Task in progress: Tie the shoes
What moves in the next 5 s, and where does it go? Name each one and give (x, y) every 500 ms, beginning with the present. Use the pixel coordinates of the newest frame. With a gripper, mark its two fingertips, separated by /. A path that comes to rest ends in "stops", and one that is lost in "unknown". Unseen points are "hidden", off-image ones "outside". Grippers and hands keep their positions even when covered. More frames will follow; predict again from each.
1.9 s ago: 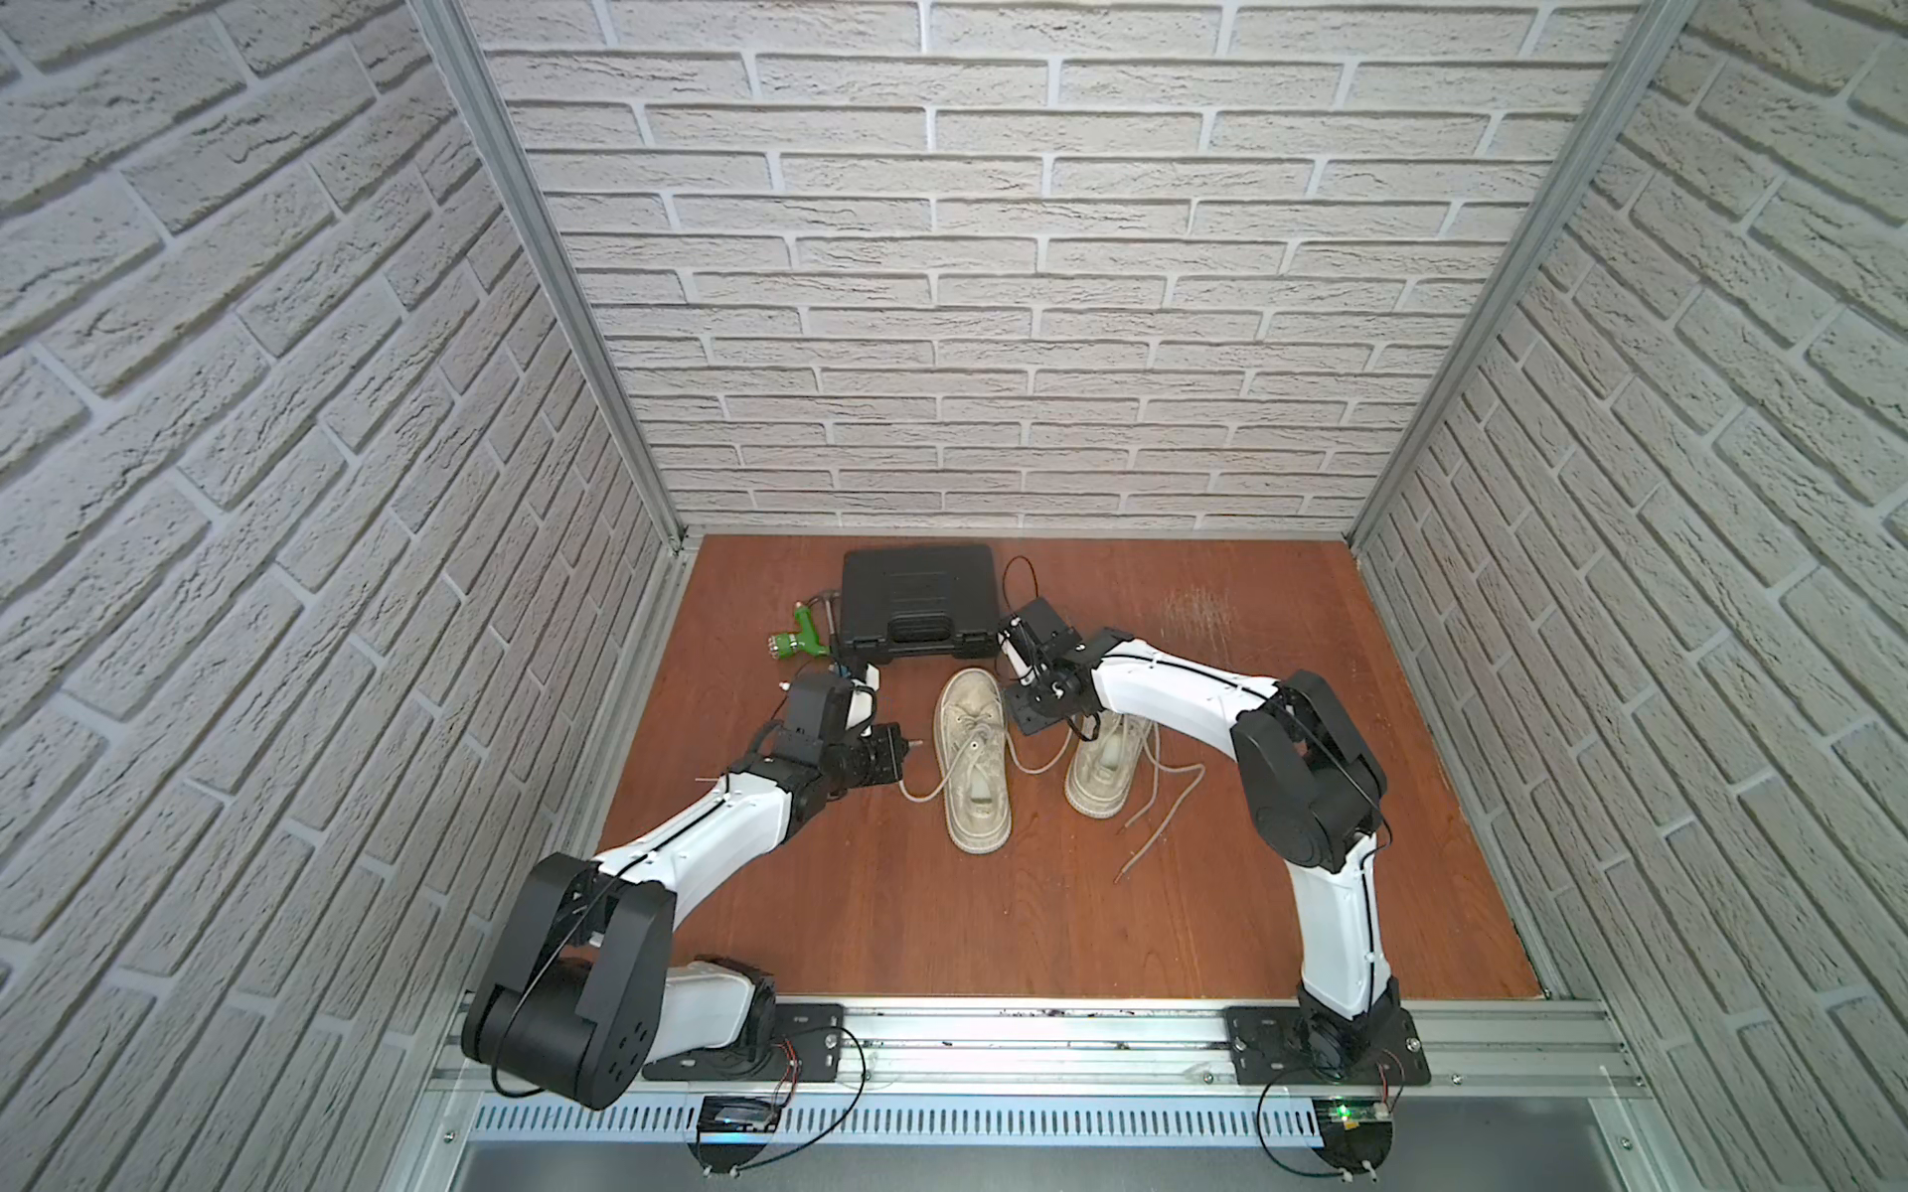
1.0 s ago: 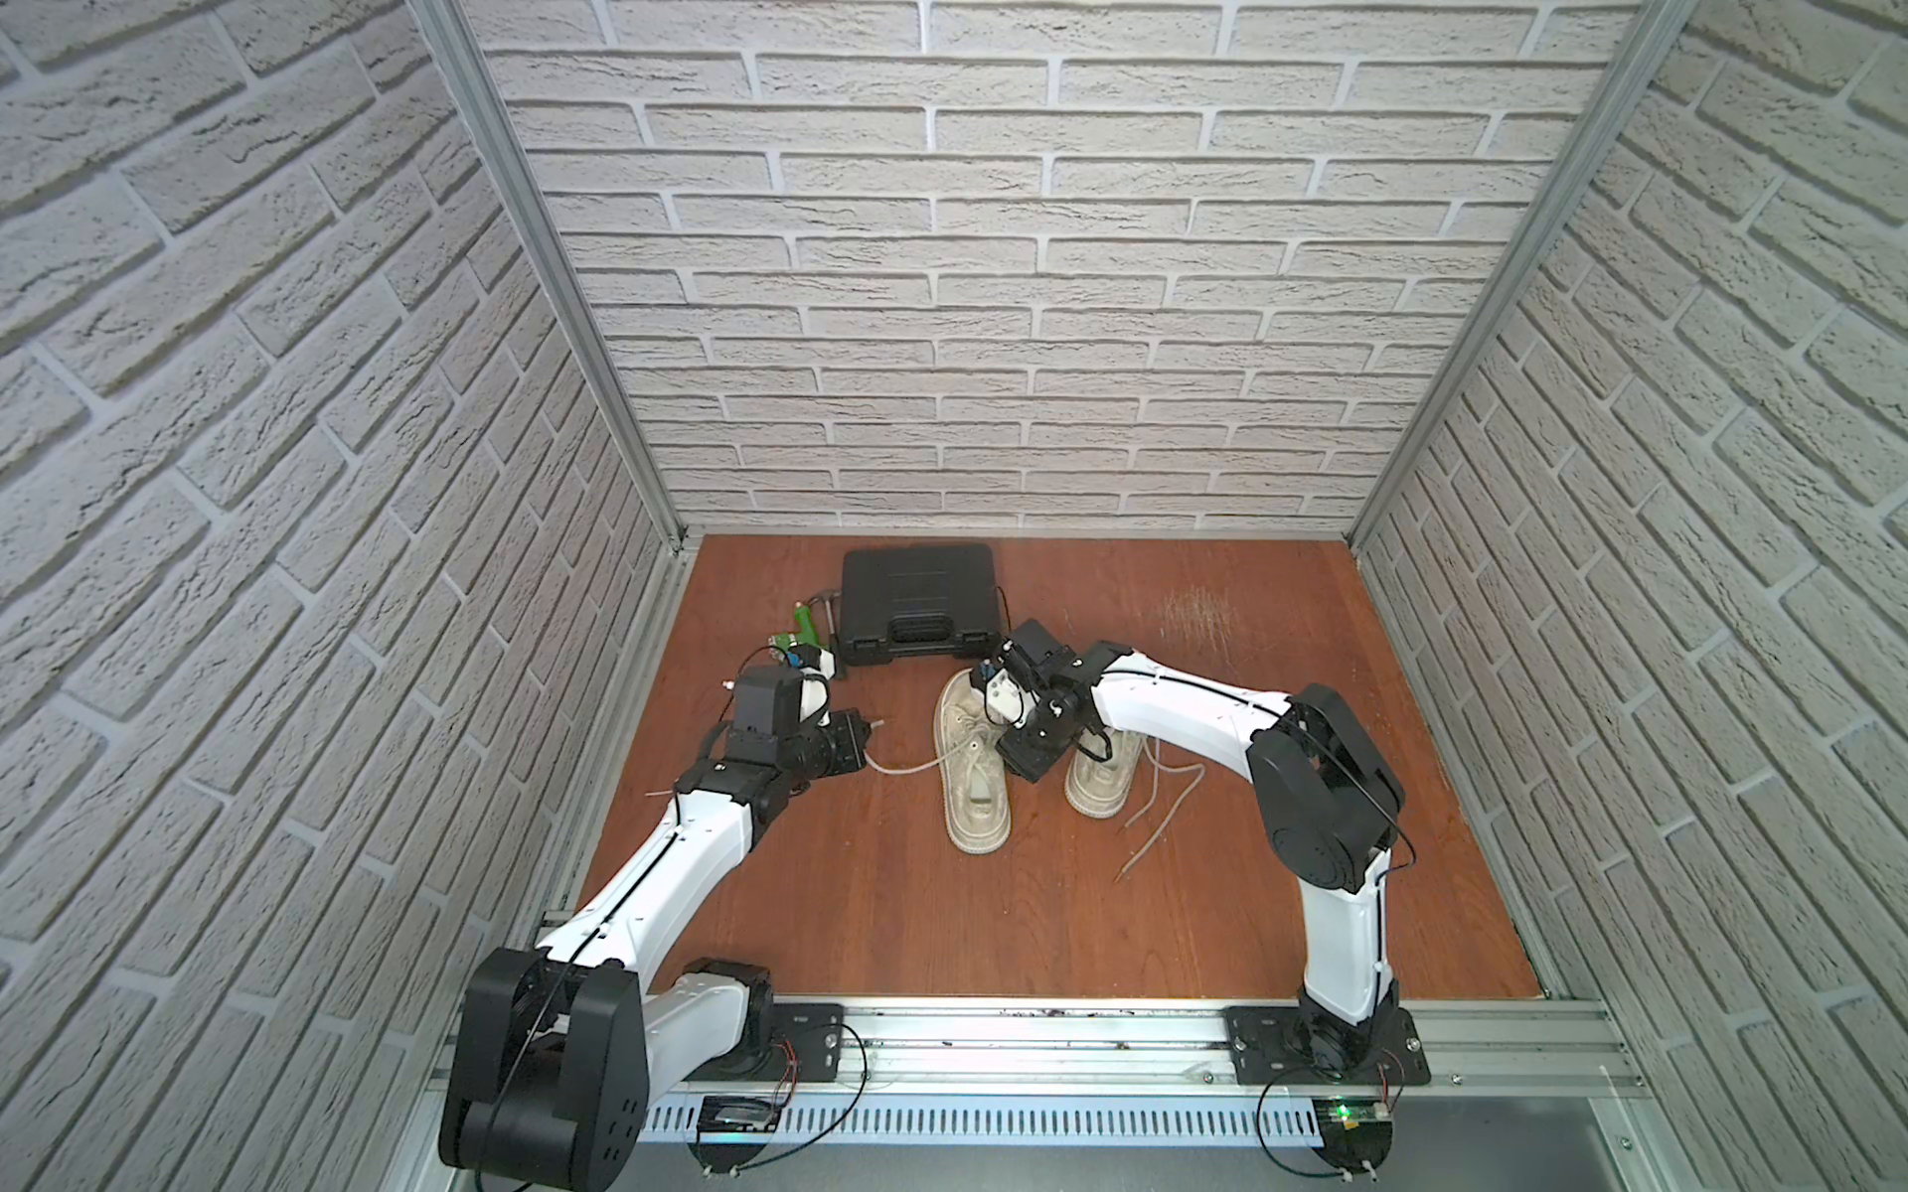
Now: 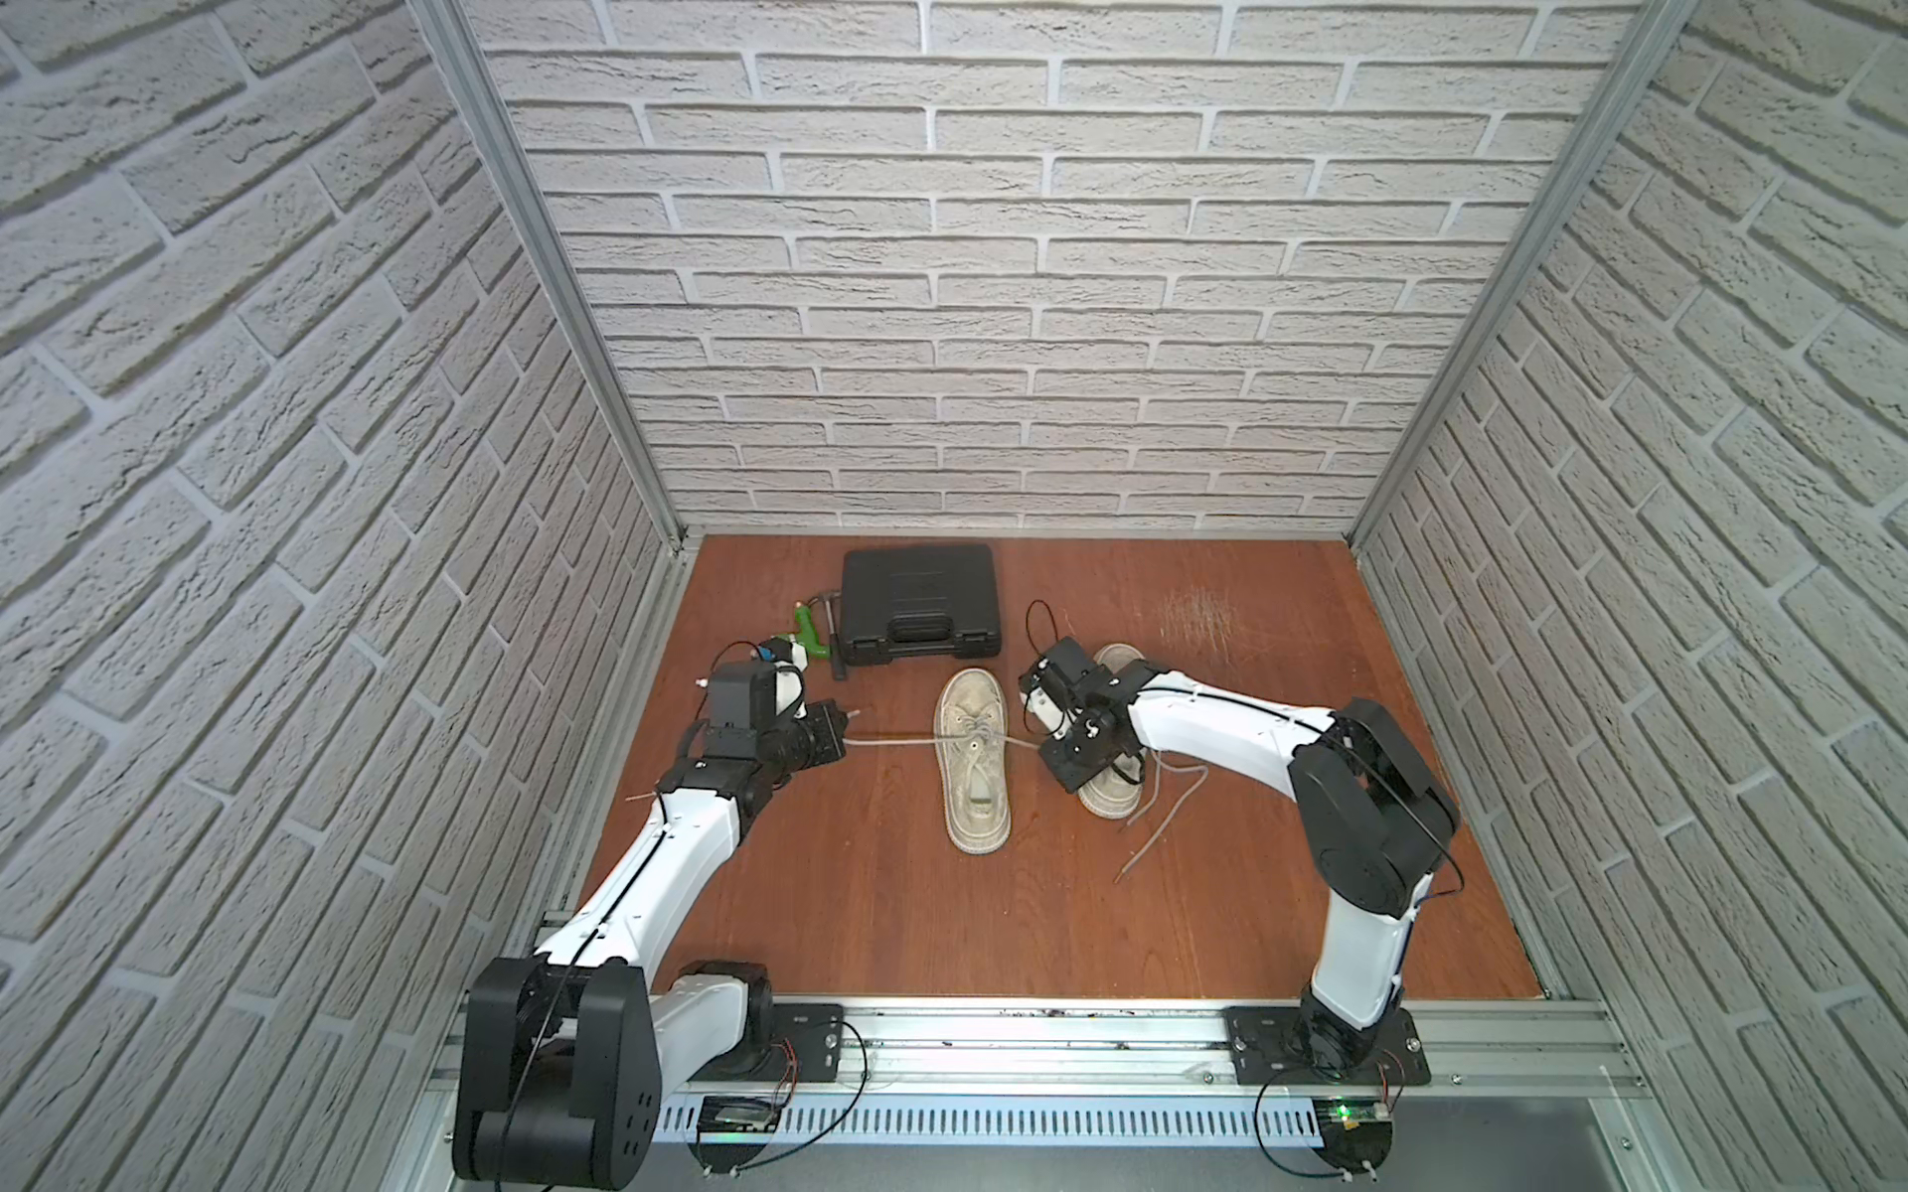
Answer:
white shoelace: (945, 742) (944, 734) (943, 738) (959, 745) (967, 747) (973, 748) (977, 754) stops
robot's left gripper: (841, 720)/(843, 719) (814, 717)/(816, 716) (822, 724)/(824, 723) (859, 672)/(861, 672) (861, 671)/(863, 670) (856, 674)/(859, 673) (876, 766)/(878, 765) (866, 781)/(897, 773) (904, 721)/(926, 715) (943, 720)/(957, 715) (954, 732)/(966, 727)
robot's right gripper: (1070, 764)/(1070, 764) (1095, 737)/(1095, 737) (1079, 742)/(1079, 742) (1013, 745)/(1046, 717) (914, 758)/(933, 729) (930, 746)/(931, 746) (951, 742)/(951, 742) stops

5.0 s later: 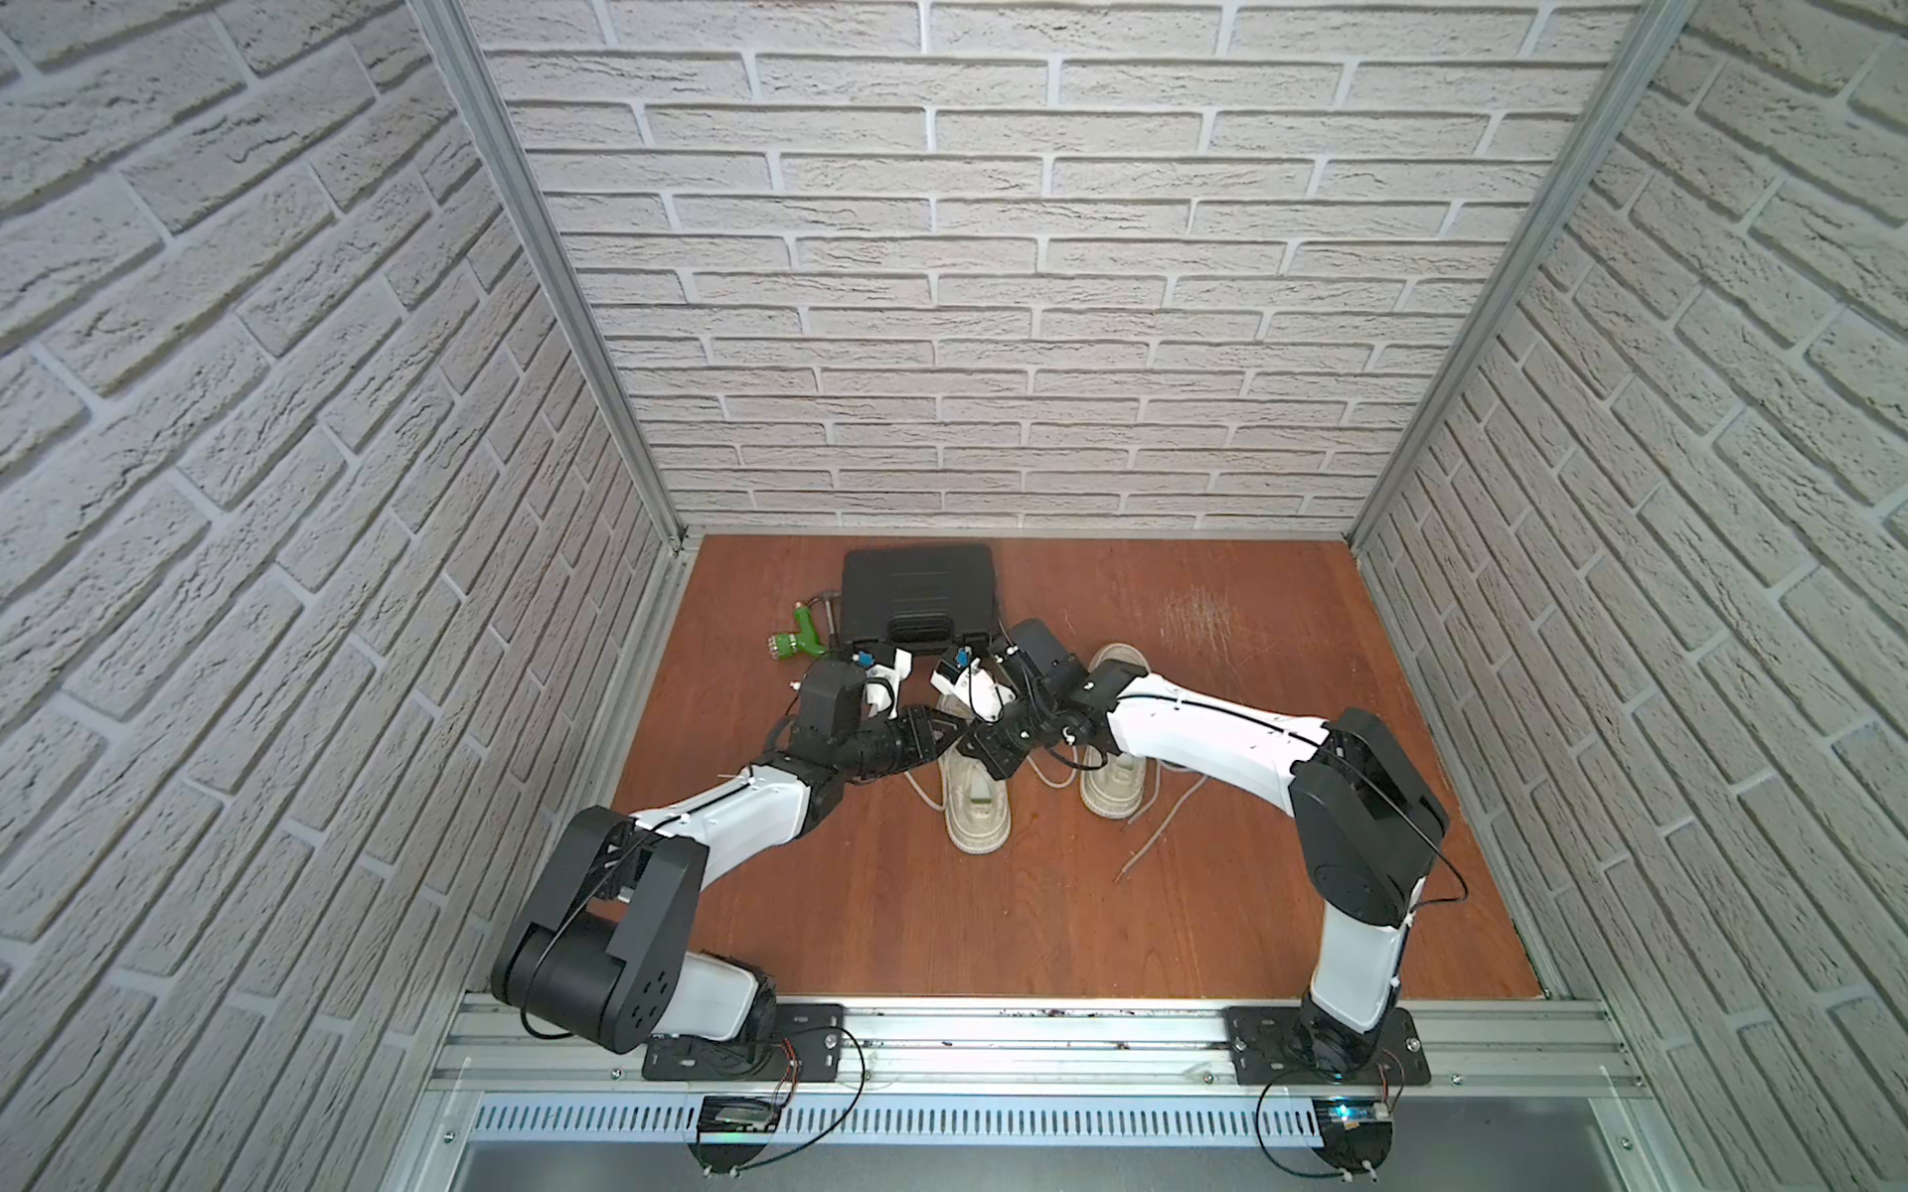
white shoelace: (981, 763) (981, 763) (981, 763) (983, 763) (985, 763) (987, 763) (976, 755) (957, 741) stops
robot's right gripper: (964, 747)/(964, 746) (966, 746)/(967, 746) (969, 750)/(978, 741) (1041, 733)/(1066, 719) (1050, 722)/(1074, 712) (1055, 724)/(1061, 722) (1032, 673)/(1032, 673) (902, 616)/(903, 616) (943, 637)/(978, 626) (1001, 713)/(1019, 698) (963, 732)/(974, 718)

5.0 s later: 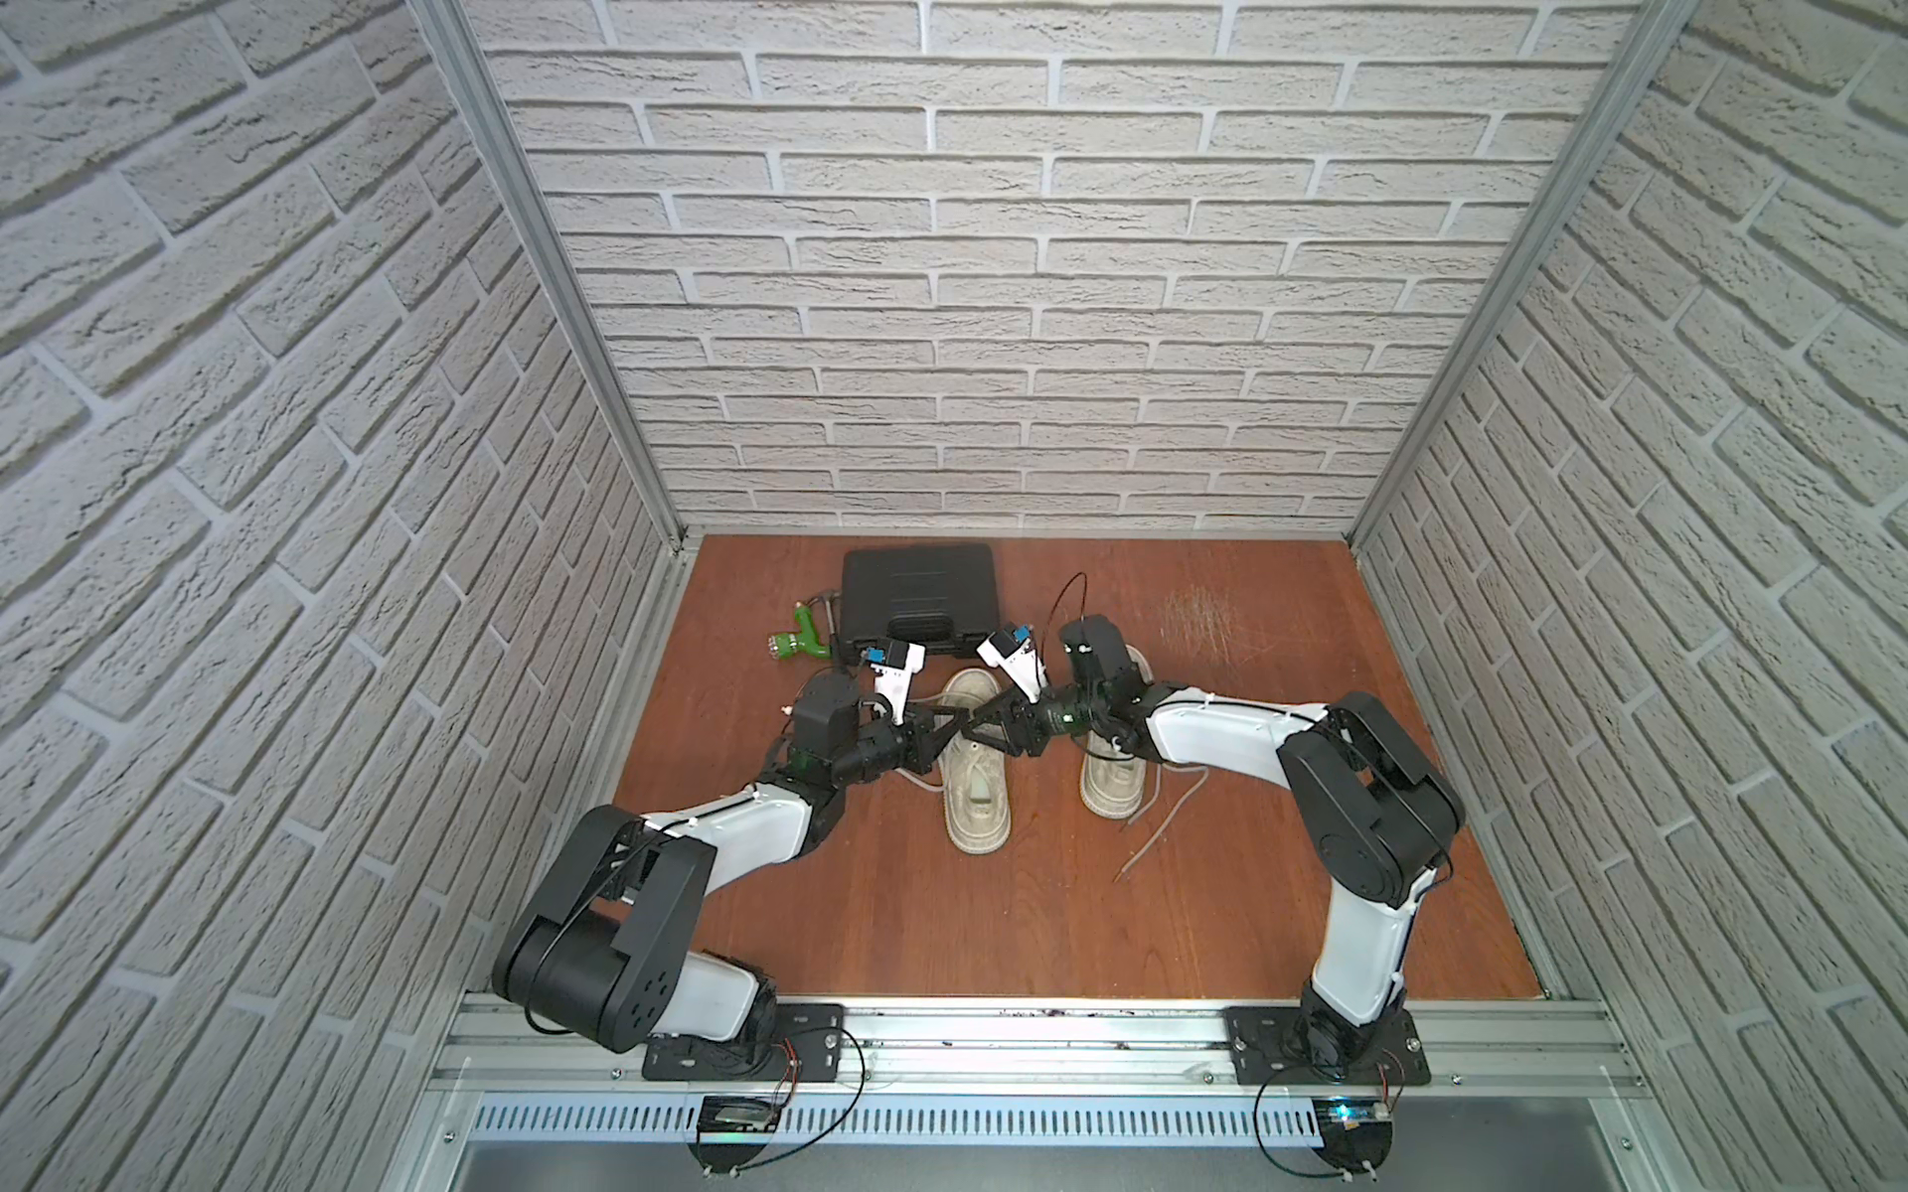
robot's left gripper: (966, 716)/(968, 716) (966, 717)/(967, 717) (967, 714)/(968, 714) (938, 704)/(956, 707) (846, 707)/(880, 707) (851, 734)/(890, 753) (855, 692)/(895, 715) (873, 689)/(906, 713) (891, 698)/(898, 704) (886, 711)/(887, 712) (914, 743)/(916, 744)

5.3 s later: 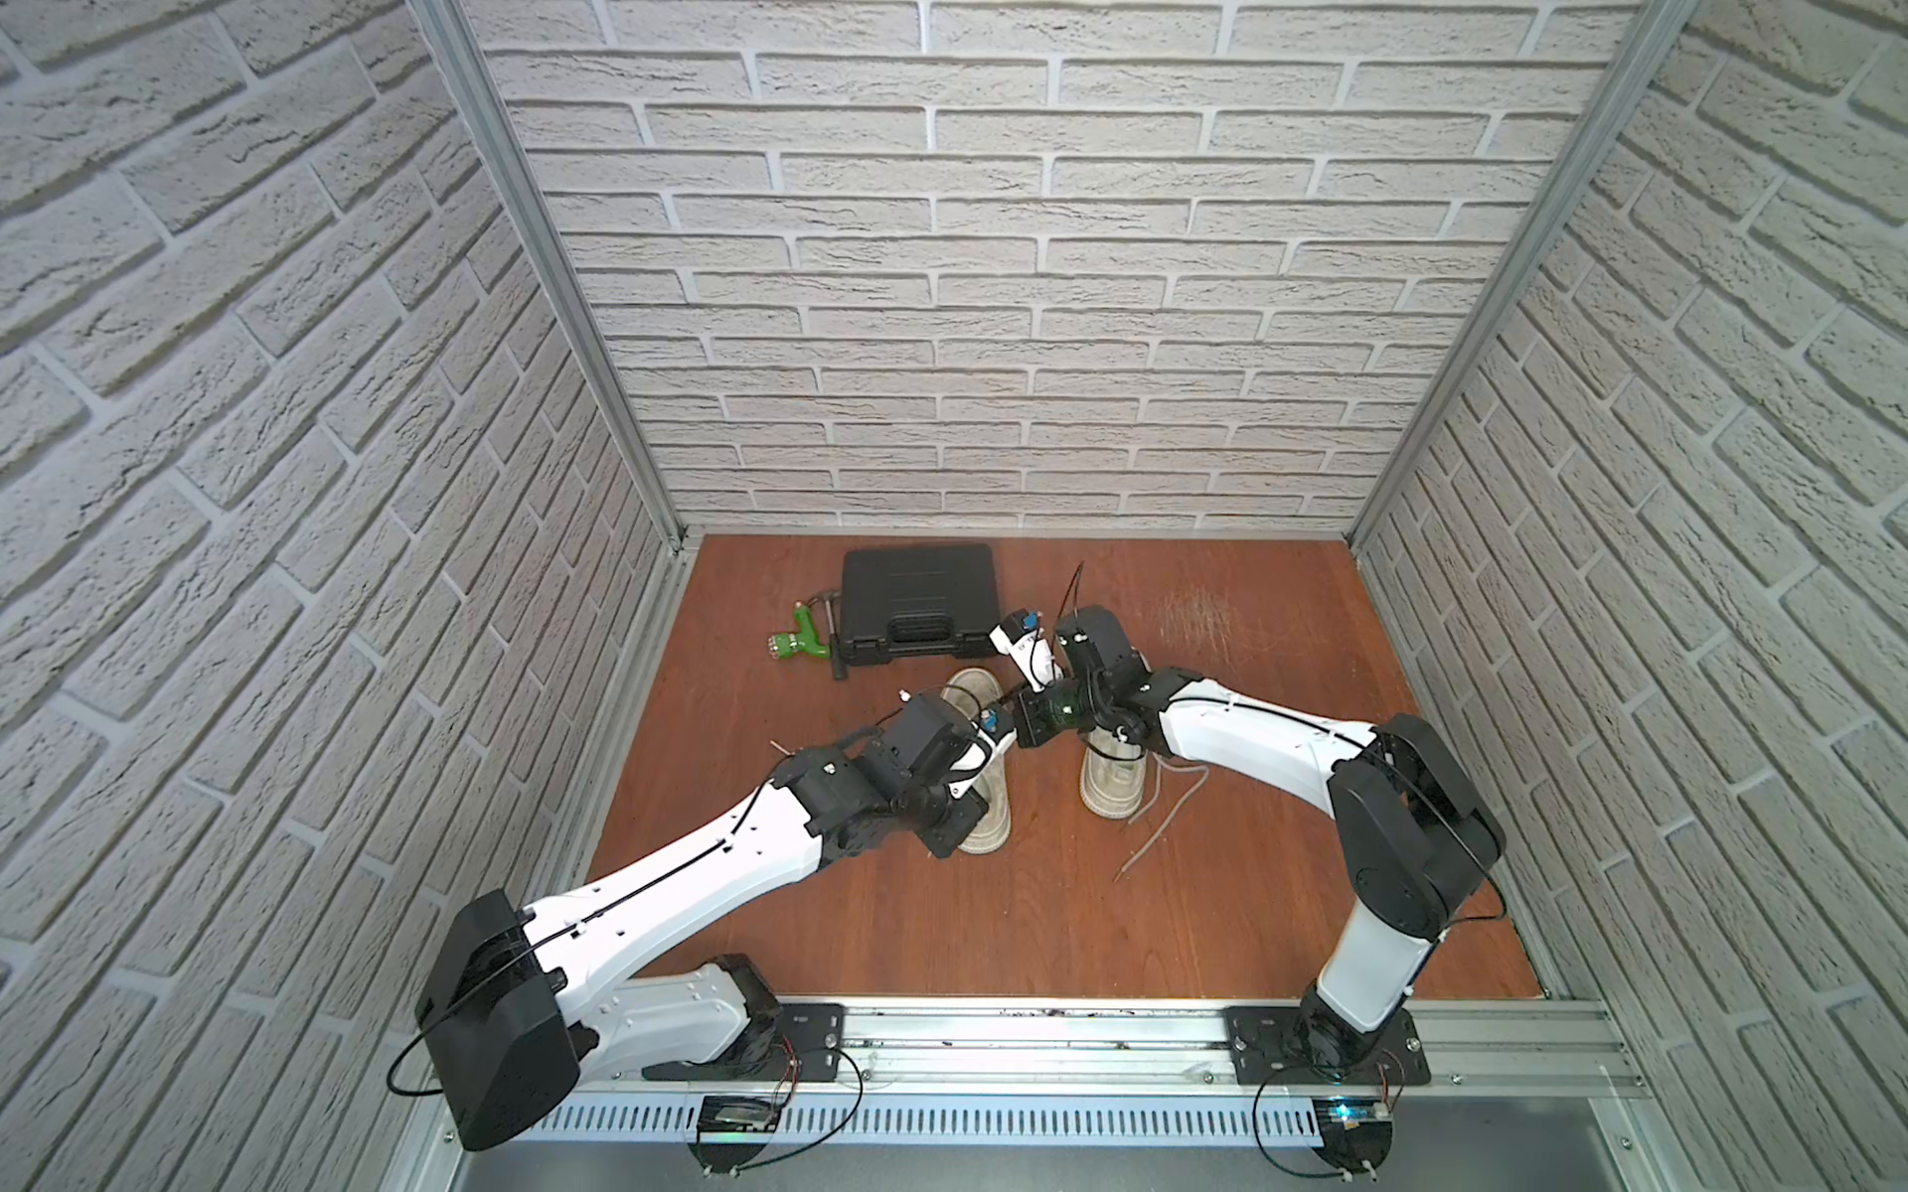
robot's left gripper: (967, 796)/(968, 797) (1032, 781)/(1033, 782) (1054, 770)/(1069, 786) (989, 728)/(1010, 743) (961, 716)/(977, 719) (977, 705)/(987, 707) (983, 705)/(985, 705) (973, 707)/(975, 707) stops
robot's right gripper: (988, 715)/(988, 715) (988, 717)/(988, 717) (997, 711)/(997, 711) (987, 716)/(987, 716) (985, 719)/(985, 719) (985, 719)/(985, 719) (986, 723)/(988, 721) (1009, 750)/(1026, 738) (999, 774)/(1014, 763) (1007, 768)/(1007, 768) (1027, 753)/(1027, 753)

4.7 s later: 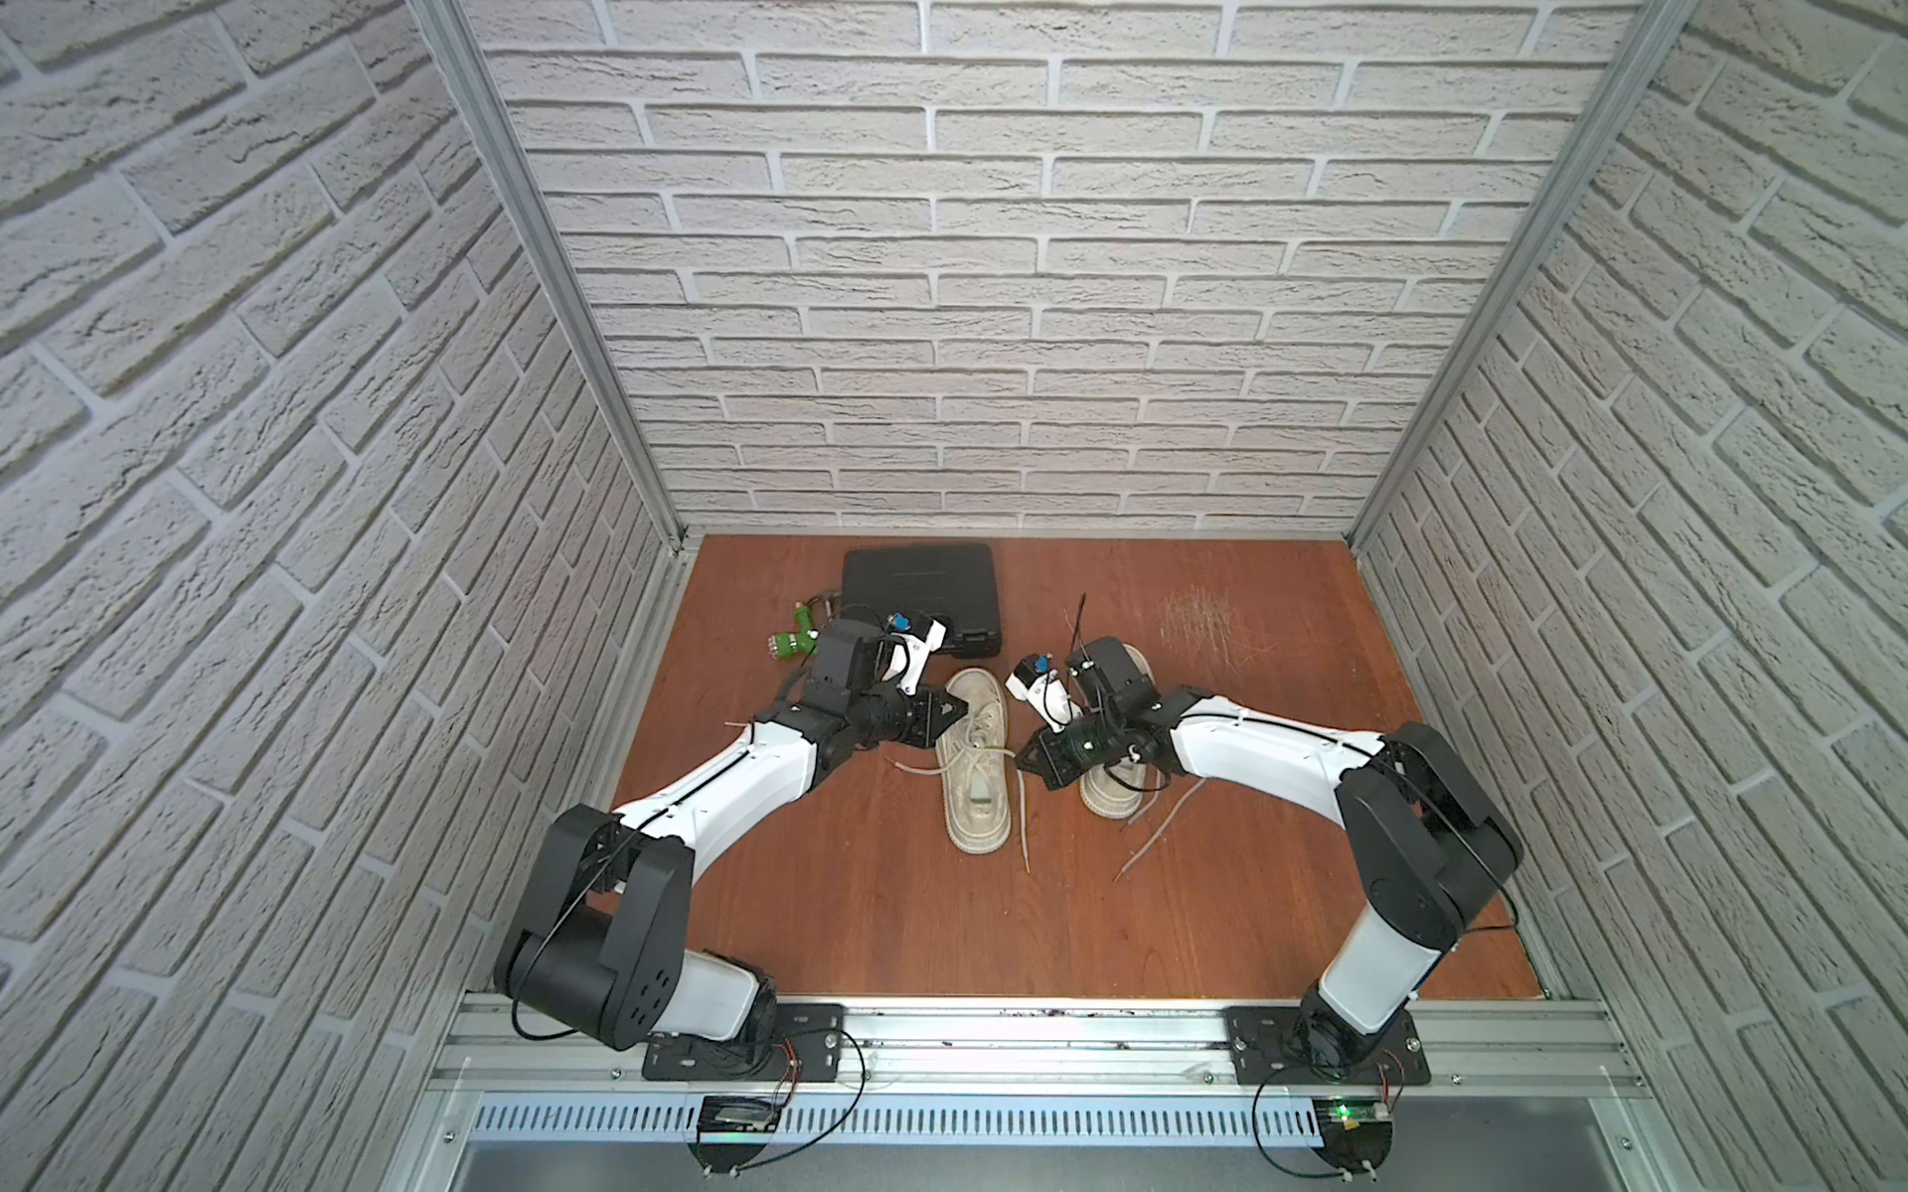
robot's left gripper: (963, 708)/(965, 708) (982, 737)/(984, 737) (1002, 765)/(1003, 765) (993, 761)/(1007, 768) (934, 729)/(951, 731) (942, 738)/(954, 733) (959, 729)/(968, 726) stops
robot's right gripper: (1019, 762)/(1019, 762) (1021, 745)/(1021, 745) (995, 734)/(996, 734) (995, 747)/(995, 747) (999, 748)/(999, 748) (1001, 749)/(1001, 749) (1002, 749)/(1002, 749) (1004, 750)/(1004, 750) (1000, 743)/(1000, 743) (985, 726)/(985, 726) (983, 745)/(983, 745)

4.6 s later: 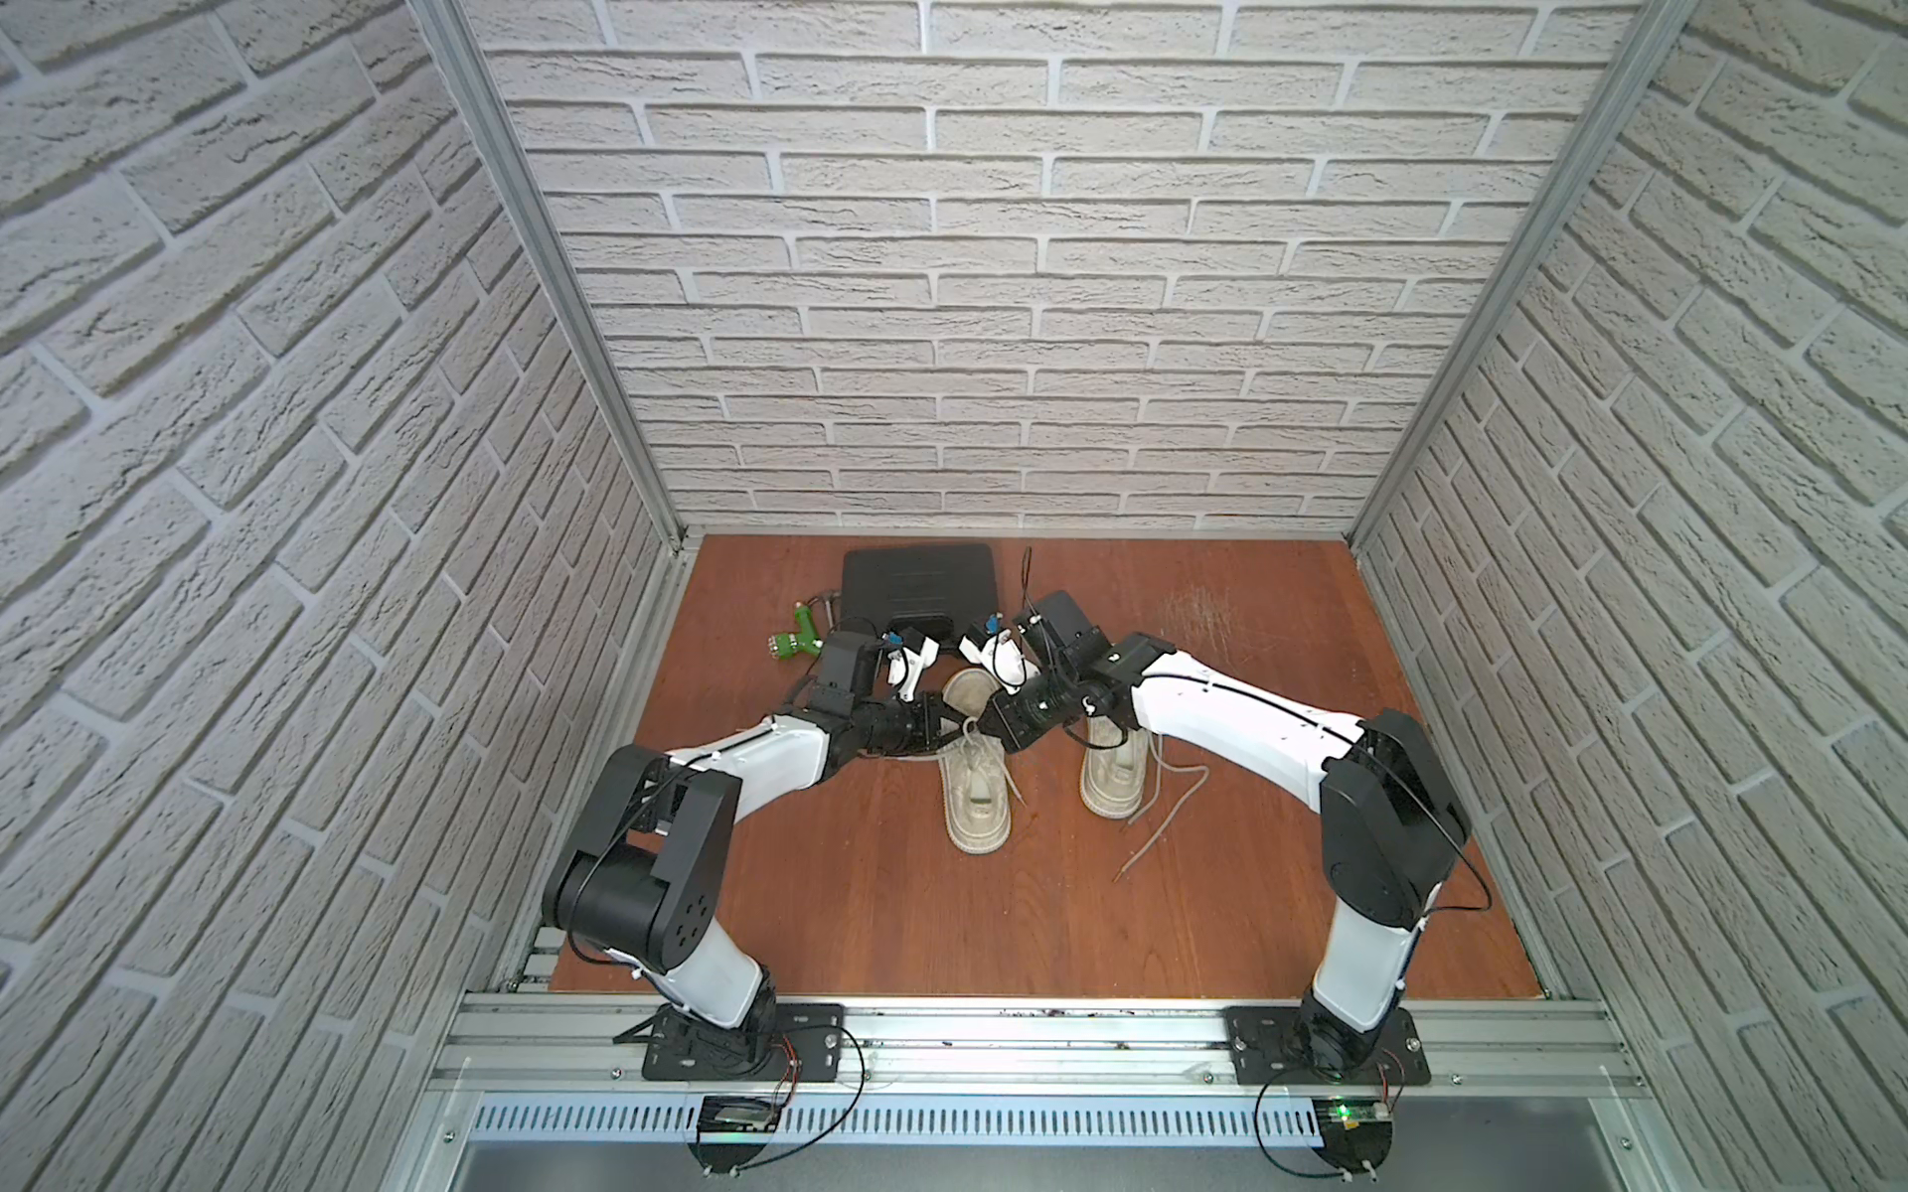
robot's left gripper: (971, 727)/(973, 726) (968, 724)/(969, 723) (973, 722)/(974, 722) (976, 724)/(977, 724) (975, 731)/(976, 731) (974, 734)/(975, 734) (936, 715)/(952, 712) (930, 733)/(939, 730) (950, 735)/(958, 732) stops

